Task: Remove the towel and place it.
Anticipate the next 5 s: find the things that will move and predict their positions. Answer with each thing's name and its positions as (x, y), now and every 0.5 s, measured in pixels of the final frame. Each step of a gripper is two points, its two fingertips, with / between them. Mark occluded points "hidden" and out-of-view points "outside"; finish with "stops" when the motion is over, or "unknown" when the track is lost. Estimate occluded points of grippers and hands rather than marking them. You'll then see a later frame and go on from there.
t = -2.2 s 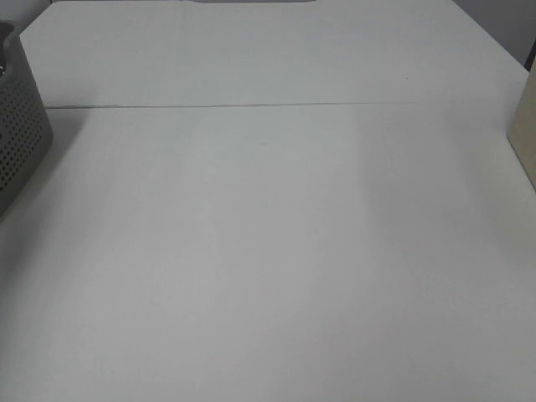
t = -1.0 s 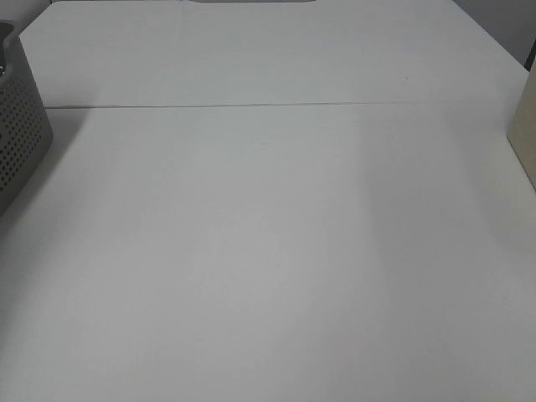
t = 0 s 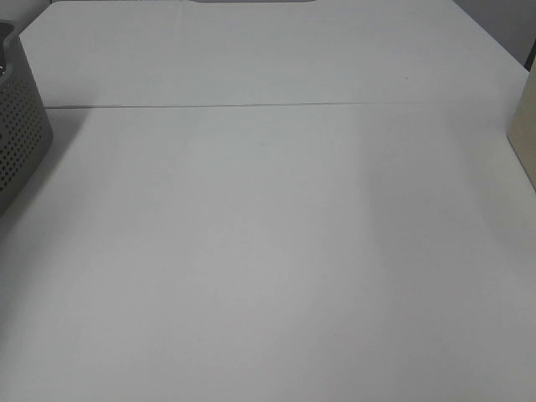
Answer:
dark navy towel: hidden hidden hidden hidden (35, 56) (112, 61) (152, 72) (152, 72) (155, 71) (157, 70) (166, 61)
right gripper: outside outside outside outside outside outside (368, 145)/(398, 110) (293, 91)/(318, 75) (252, 83)/(268, 74) (260, 83)/(266, 78) (303, 57)/(306, 53)

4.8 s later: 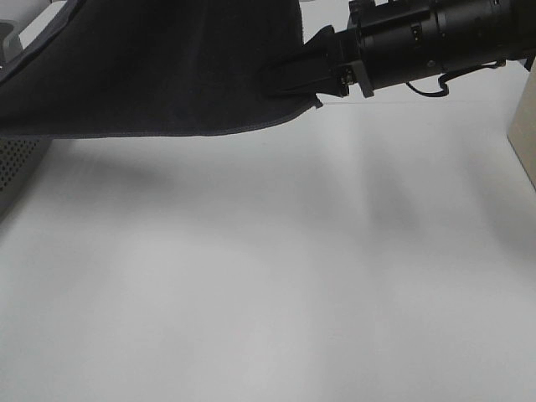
dark navy towel: (157, 70) (183, 53) (266, 100) (299, 91) (301, 76) (270, 70) (260, 70) (268, 66) (274, 65) stops
right gripper: (263, 83)/(266, 79) (356, 22)/(358, 18) outside outside outside outside outside outside outside outside outside

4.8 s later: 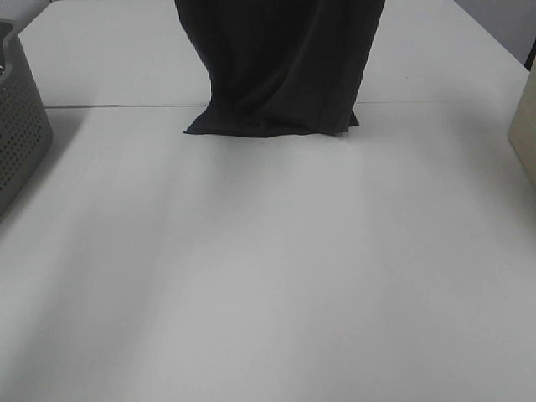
dark navy towel: (281, 64) (272, 65) (270, 94) (270, 138) (268, 218) (282, 274) (284, 280) (286, 283) stops
left gripper: outside outside outside (67, 109)/(80, 98) (40, 233)/(52, 221) (45, 365)/(57, 353) outside outside outside outside outside
right gripper: outside outside outside (499, 68)/(508, 79) (491, 206)/(501, 218) (489, 346)/(500, 359) outside outside outside outside outside

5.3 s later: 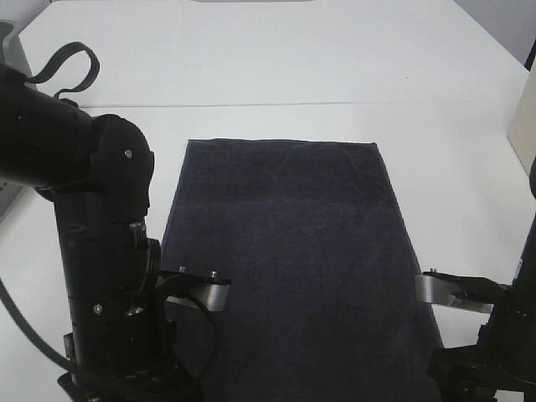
left gripper: outside outside (167, 217)/(220, 231) (115, 146)/(165, 141) (106, 131)/(153, 117) (142, 145)/(182, 128) (158, 148)/(196, 133) (180, 149)/(216, 136) (200, 150)/(227, 140) (219, 152)/(231, 146) (227, 134)/(232, 130)
right gripper: outside outside (425, 208)/(485, 219) (429, 120)/(480, 139) (393, 101)/(438, 119) (379, 133)/(425, 152) (369, 140)/(412, 162) (359, 145)/(399, 162) (354, 148)/(383, 160) (352, 152)/(365, 157) (351, 132)/(356, 135)

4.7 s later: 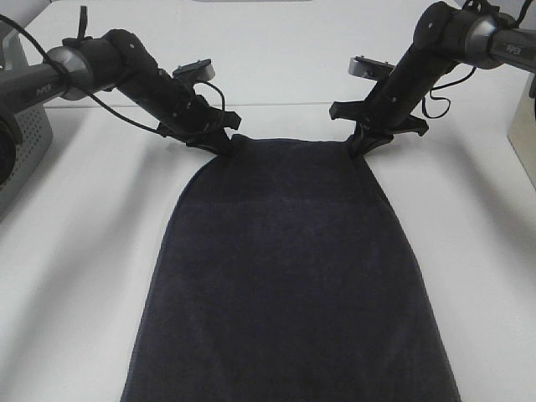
dark navy towel: (288, 286) (291, 272) (293, 260) (293, 259) (292, 259) (292, 261) (291, 264) stops
left gripper: (228, 152)/(233, 149) (227, 119)/(231, 114) (229, 90)/(234, 85) (232, 91)/(236, 86) (232, 97)/(236, 92) (231, 105)/(235, 100) (229, 112)/(234, 107) (224, 111)/(233, 102) (211, 57)/(221, 60) (121, 35)/(163, 42) outside
right gripper: (352, 154)/(357, 156) (351, 114)/(356, 116) (349, 81)/(354, 84) (344, 89)/(349, 92) (344, 87)/(349, 90) (343, 95)/(348, 99) (341, 104)/(346, 107) (331, 101)/(356, 104) (338, 60)/(375, 62) (352, 17)/(395, 25) outside

